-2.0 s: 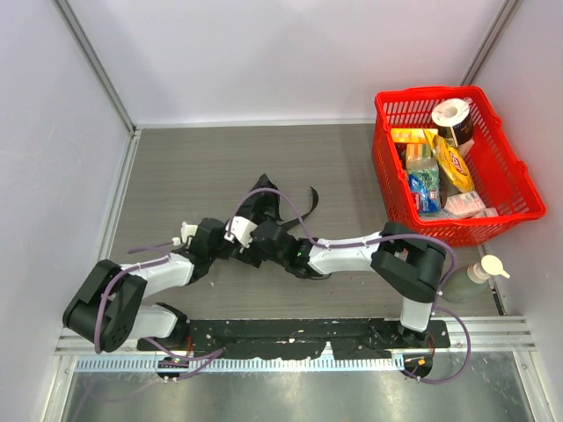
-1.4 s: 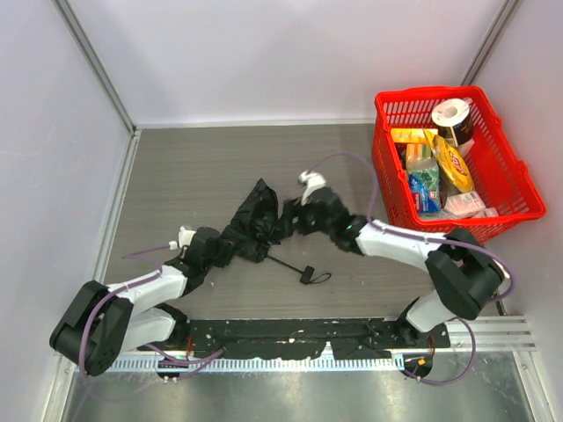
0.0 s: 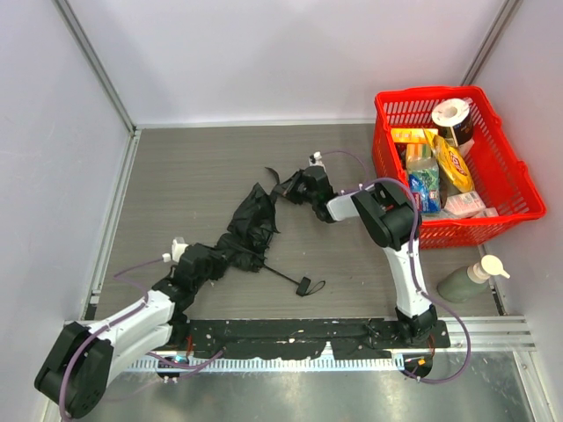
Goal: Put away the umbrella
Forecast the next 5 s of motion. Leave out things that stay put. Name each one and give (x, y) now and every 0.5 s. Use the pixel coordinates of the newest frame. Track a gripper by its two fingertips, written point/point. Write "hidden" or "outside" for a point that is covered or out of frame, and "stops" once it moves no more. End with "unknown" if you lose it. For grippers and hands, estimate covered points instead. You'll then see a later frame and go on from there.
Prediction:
black folding umbrella: (254, 236) (254, 238) (253, 239) (252, 241) (251, 243) (251, 243) (250, 245) (250, 245) (251, 245) (245, 242) (240, 237)
robot's right gripper: (277, 189)/(277, 189) (298, 203)/(315, 204) (273, 224)/(280, 222) (261, 239)/(261, 239) (256, 252)/(259, 251) (272, 227)/(279, 225) (254, 259)/(254, 259) (273, 237)/(284, 231) (241, 270)/(249, 250) (242, 260)/(247, 246) (244, 255)/(245, 253)

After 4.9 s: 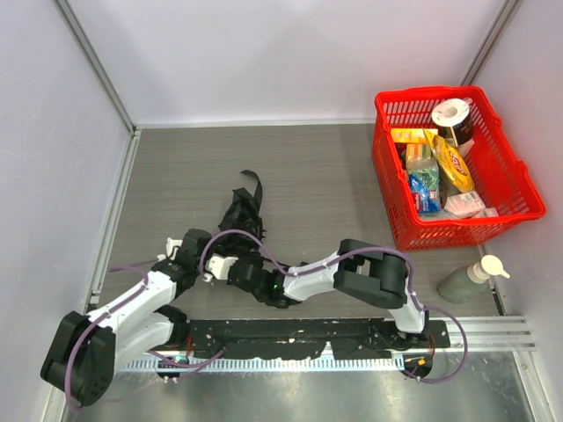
black folding umbrella: (241, 237) (235, 233) (230, 230) (228, 229) (228, 229) (229, 229) (233, 228) (238, 227) (237, 227) (234, 226) (233, 223)
robot's left gripper: (228, 255)/(229, 251) (219, 259)/(226, 233) (203, 267)/(214, 242) (202, 264)/(217, 240) (210, 248)/(217, 223) (212, 245)/(216, 230) (218, 236)/(218, 234) (221, 234)/(223, 231) (220, 239)/(222, 235) stops
robot's right gripper: (244, 255)/(245, 254) (237, 253)/(237, 250) (228, 250)/(229, 248) (224, 249)/(225, 248) (225, 247)/(226, 247) (225, 246)/(226, 246) (227, 243)/(228, 242) (242, 249)/(251, 239) (230, 249)/(237, 231) (227, 243)/(233, 227) (227, 241)/(229, 234)

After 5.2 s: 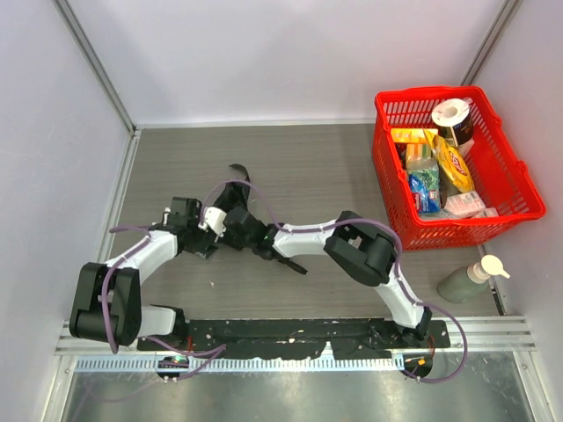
black folding umbrella: (232, 222) (234, 222) (236, 224) (238, 225) (238, 225) (241, 225) (244, 224) stops
robot's left gripper: (216, 247)/(224, 224) (207, 241)/(219, 218) (213, 242)/(228, 221) (214, 239)/(227, 218) (219, 237)/(226, 218) (224, 231)/(228, 221) (227, 228)/(231, 220) stops
robot's right gripper: (228, 238)/(231, 231) (230, 240)/(233, 234) (228, 241)/(232, 238) (232, 239)/(235, 239) (232, 238)/(234, 239) (233, 235)/(235, 237) (230, 231)/(239, 234) (247, 232)/(263, 219) (228, 249)/(238, 227) (234, 230)/(242, 218) (234, 231)/(241, 221)

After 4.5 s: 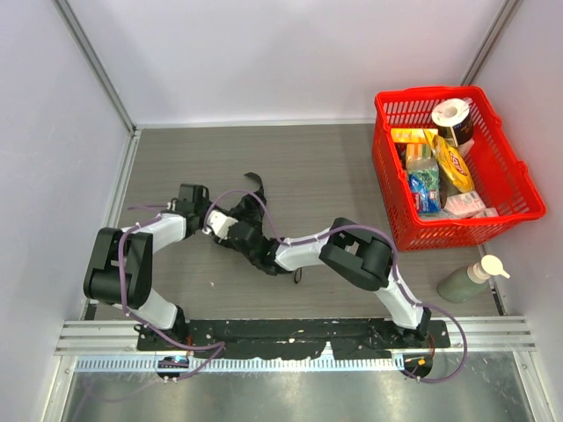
robot's left gripper: (229, 228)/(234, 220) (228, 229)/(233, 219) (217, 237)/(233, 216) (224, 237)/(238, 216) (233, 226)/(242, 206) (237, 222)/(241, 215) (242, 223)/(246, 216) (240, 227)/(244, 220) (239, 228)/(244, 222) (232, 230)/(245, 212) (225, 232)/(240, 212)
robot's right gripper: (234, 231)/(242, 218) (234, 231)/(241, 221) (235, 230)/(242, 222) (237, 226)/(243, 223) (238, 227)/(243, 226) (239, 225)/(243, 225) (247, 225)/(258, 222) (241, 243)/(252, 224) (245, 231)/(251, 220) (244, 229)/(249, 221) (242, 227)/(247, 222)

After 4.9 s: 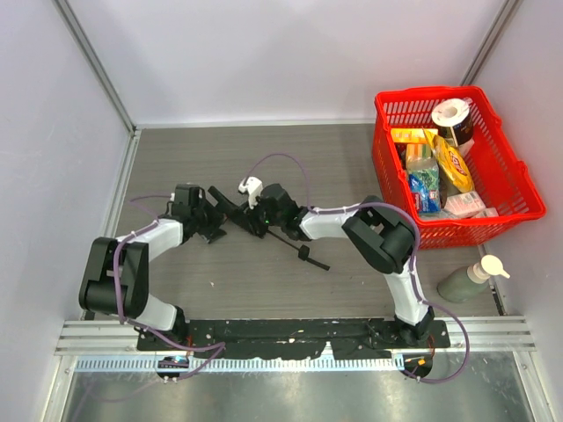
robot's left gripper: (225, 231)/(241, 210) (228, 231)/(243, 211) (238, 230)/(251, 212) (245, 222)/(248, 218) (246, 225)/(251, 217) (246, 227)/(250, 219) (245, 227)/(249, 220) (232, 231)/(248, 211) (232, 230)/(249, 212) (240, 224)/(241, 221) (241, 226)/(244, 221)
robot's right gripper: (242, 227)/(248, 221) (242, 229)/(246, 227) (245, 227)/(248, 229) (246, 226)/(250, 228) (251, 229)/(263, 225) (249, 241)/(263, 223) (254, 229)/(258, 224) (246, 230)/(252, 223) (245, 233)/(249, 229) (247, 232)/(251, 230) (249, 234)/(263, 227)

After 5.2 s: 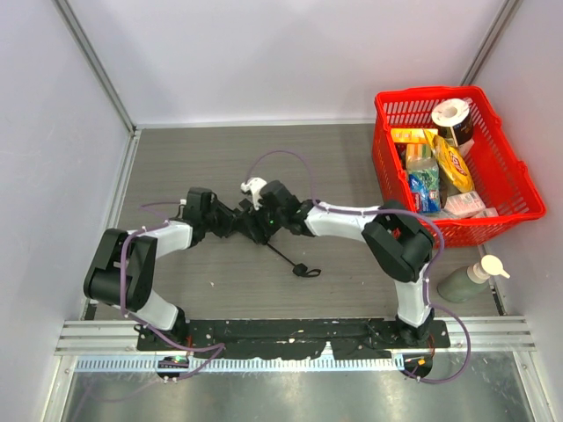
black folding umbrella: (252, 227) (252, 227) (252, 227) (252, 227) (254, 226) (255, 228) (256, 234) (256, 237) (255, 239) (254, 241) (253, 235)
robot's left gripper: (240, 226)/(244, 221) (241, 227)/(244, 221) (239, 227)/(243, 222) (227, 235)/(242, 215) (235, 229)/(248, 209) (242, 223)/(245, 217) (243, 231)/(247, 223) (231, 238)/(243, 220) (239, 238)/(250, 220) (245, 230)/(249, 222) (247, 221)/(251, 215)
robot's right gripper: (249, 236)/(265, 221) (249, 237)/(262, 217) (249, 232)/(255, 224) (246, 231)/(253, 224) (246, 233)/(252, 228) (247, 232)/(253, 229) (250, 241)/(257, 236) (248, 245)/(254, 242) (247, 242)/(251, 242) (244, 242)/(248, 242) (245, 236)/(251, 234)

